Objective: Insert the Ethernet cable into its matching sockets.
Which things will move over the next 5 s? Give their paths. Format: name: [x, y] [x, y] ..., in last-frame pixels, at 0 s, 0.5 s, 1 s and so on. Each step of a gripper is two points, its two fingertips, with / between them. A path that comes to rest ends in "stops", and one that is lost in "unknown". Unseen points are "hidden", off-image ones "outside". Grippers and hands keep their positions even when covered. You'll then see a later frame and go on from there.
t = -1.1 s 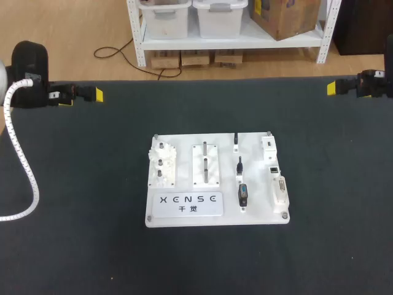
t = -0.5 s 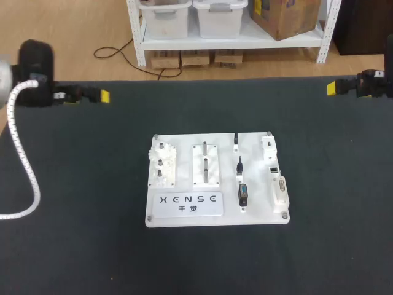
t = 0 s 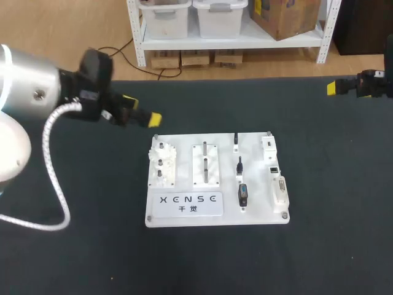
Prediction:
black Ethernet cable plug: [239, 167] [239, 167] [239, 167] [239, 167] [239, 167] [239, 167] [239, 167] [239, 167] [239, 167] [239, 167] [248, 160]
robot's left gripper: [137, 111]/[158, 124] [169, 129]/[177, 157] [180, 140]/[177, 170] [177, 149]/[178, 178] stops
robot's right gripper: [327, 97]/[354, 100] [327, 97]/[354, 100] [327, 97]/[354, 100] [327, 97]/[354, 100] [327, 97]/[354, 100] [280, 106]/[309, 103] [242, 134]/[277, 132] [228, 164]/[264, 161] [223, 173]/[259, 169] [230, 174]/[246, 172] [238, 173]/[243, 173]

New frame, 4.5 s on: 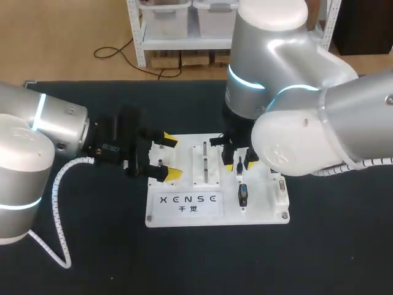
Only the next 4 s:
black Ethernet cable plug: [239, 167] [248, 160] [257, 153] [265, 153] [273, 158] [277, 160] [276, 161] [277, 162] [277, 164]
robot's right gripper: [230, 174]/[246, 172] [238, 173]/[243, 173] [245, 162]/[250, 161] [268, 160]/[274, 159] [272, 167]/[277, 166] [272, 167]/[277, 167] [272, 167]/[277, 167] [272, 169]/[278, 168] [273, 172]/[278, 171]

